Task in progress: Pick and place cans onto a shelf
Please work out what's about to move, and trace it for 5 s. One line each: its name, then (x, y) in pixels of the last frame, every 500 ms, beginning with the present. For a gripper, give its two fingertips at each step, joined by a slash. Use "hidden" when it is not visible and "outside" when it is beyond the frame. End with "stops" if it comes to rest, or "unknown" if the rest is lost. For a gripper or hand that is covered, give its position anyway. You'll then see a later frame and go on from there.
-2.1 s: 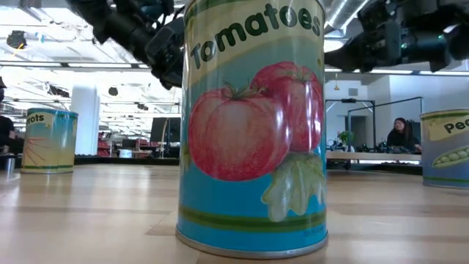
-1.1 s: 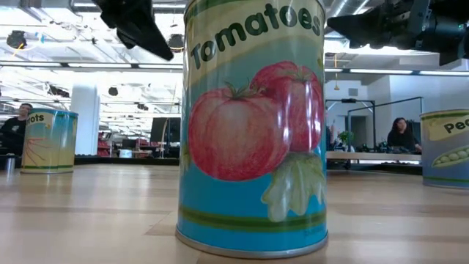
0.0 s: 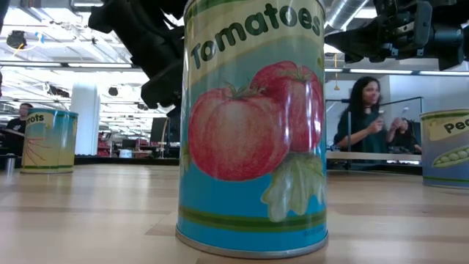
orange black beans can: hidden hidden (340, 155) (348, 162) (351, 163) (347, 163) (340, 153) (338, 101) (333, 114) (329, 127) (325, 140)
robot's left gripper: (221, 141)/(221, 144) (266, 108)/(266, 108) (336, 130)/(336, 130) (323, 84)/(325, 81) (258, 51)/(258, 50) (226, 77)/(226, 77) (233, 69)/(233, 69) (231, 73)/(231, 73) (227, 91)/(227, 91) stops
robot's right gripper: (327, 37)/(326, 37) (327, 34)/(326, 34) (329, 28)/(328, 28) (330, 28)/(329, 28) (366, 39)/(365, 40) (376, 117)/(355, 118) (354, 147)/(352, 146) (335, 90)/(335, 90) (319, 127)/(319, 127) (314, 131)/(316, 131) (326, 97)/(327, 98)

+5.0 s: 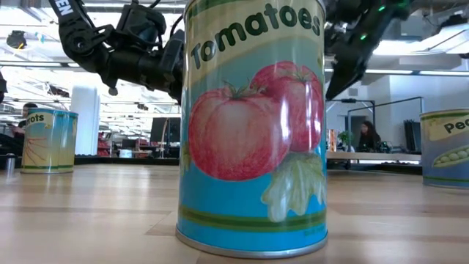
blue peas can: (454, 148) (454, 148) (454, 148) (432, 132) (404, 112) (380, 112) (359, 126) (349, 133) stops
robot's right gripper: (326, 97)/(327, 98) (400, 80)/(398, 82) (453, 95)/(439, 99) (446, 125)/(439, 123) (427, 92)/(427, 93) (363, 80)/(363, 80) (348, 104)/(349, 104) (345, 118)/(345, 118) (341, 117)/(342, 116) (344, 93)/(344, 93) (321, 76)/(321, 76)

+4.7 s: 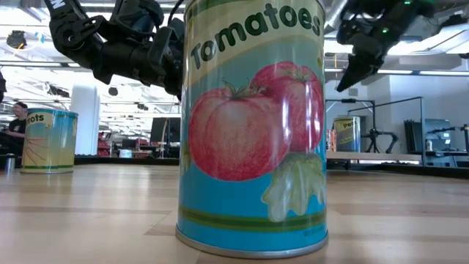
pink patterned can: hidden hidden hidden hidden hidden (9, 153) hidden hidden (334, 144) (331, 157) (335, 161)
robot's left gripper: (227, 87)/(227, 87) (228, 95)/(228, 95) (128, 70)/(128, 68) outside outside outside (215, 93)/(215, 93) (270, 91)/(270, 91) (318, 115)/(318, 115) (323, 121)/(326, 119) (308, 67)/(310, 65)
robot's right gripper: (336, 88)/(336, 88) (324, 78)/(324, 78) (327, 76)/(327, 76) stops

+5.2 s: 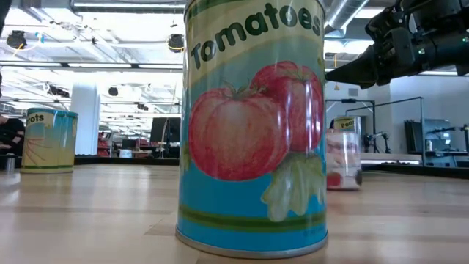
pink patterned can: (337, 161) (338, 162) (338, 163) (338, 163) (341, 160) (355, 146) (369, 133) (371, 121) (358, 128) (355, 130) (352, 133)
robot's left gripper: (284, 44)/(284, 43) (223, 64)/(223, 64) (215, 74)/(215, 74) (204, 65)/(204, 65) (194, 72)/(194, 72) (194, 77)/(194, 77) (194, 80)/(194, 80) stops
robot's right gripper: (326, 74)/(326, 74) (329, 61)/(328, 61) (342, 52)/(341, 53) (347, 51)/(346, 52) (364, 59)/(360, 63) (359, 117)/(341, 117) (353, 142)/(351, 141) (361, 104)/(361, 104) (346, 119)/(346, 119) (343, 120)/(344, 120) (341, 123)/(342, 123)

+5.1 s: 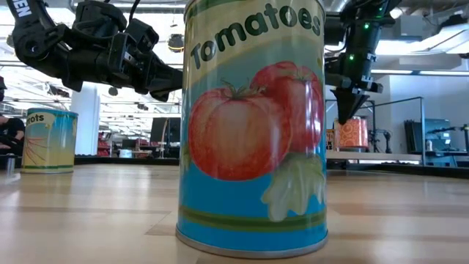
blue tomatoes can: (253, 123) (253, 123) (253, 123) (253, 123) (253, 123) (253, 123) (251, 123) (254, 124) (305, 109) (359, 87) (324, 102)
robot's right gripper: (339, 123)/(340, 123) (339, 123)/(342, 123) (340, 124)/(343, 124) (338, 123)/(343, 123) (337, 77)/(338, 77) (351, 17)/(349, 20) outside (312, 14)/(287, 28) (320, 35)/(319, 35) (384, 36)/(384, 36) (316, 72)/(316, 72)

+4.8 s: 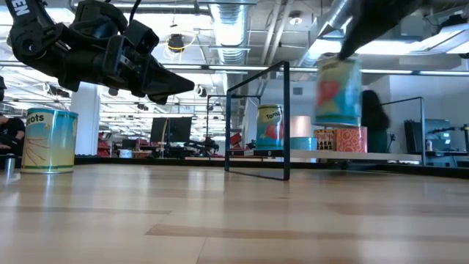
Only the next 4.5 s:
blue tomatoes can: (339, 91) (301, 120) (295, 122) stops
teal and yellow carrots can: (49, 141) (49, 141) (49, 141) (49, 141) (49, 141) (49, 141) (66, 139) (108, 133) (161, 130) (231, 132)
robot's left gripper: (192, 85)/(192, 85) (192, 86)/(192, 86) (192, 86)/(192, 86) (189, 93)/(189, 93) (200, 85)/(200, 85) (116, 84)/(115, 82) (49, 111)/(47, 115) (62, 116)/(61, 116) (143, 83)/(143, 83) (228, 90)/(228, 90)
robot's right gripper: (339, 57)/(339, 57) (300, 88)/(300, 88) (292, 95)/(291, 94) (293, 56)/(291, 57) (321, 57)/(321, 57) (334, 55)/(333, 55) (333, 56)/(333, 56) (332, 53)/(331, 53) stops

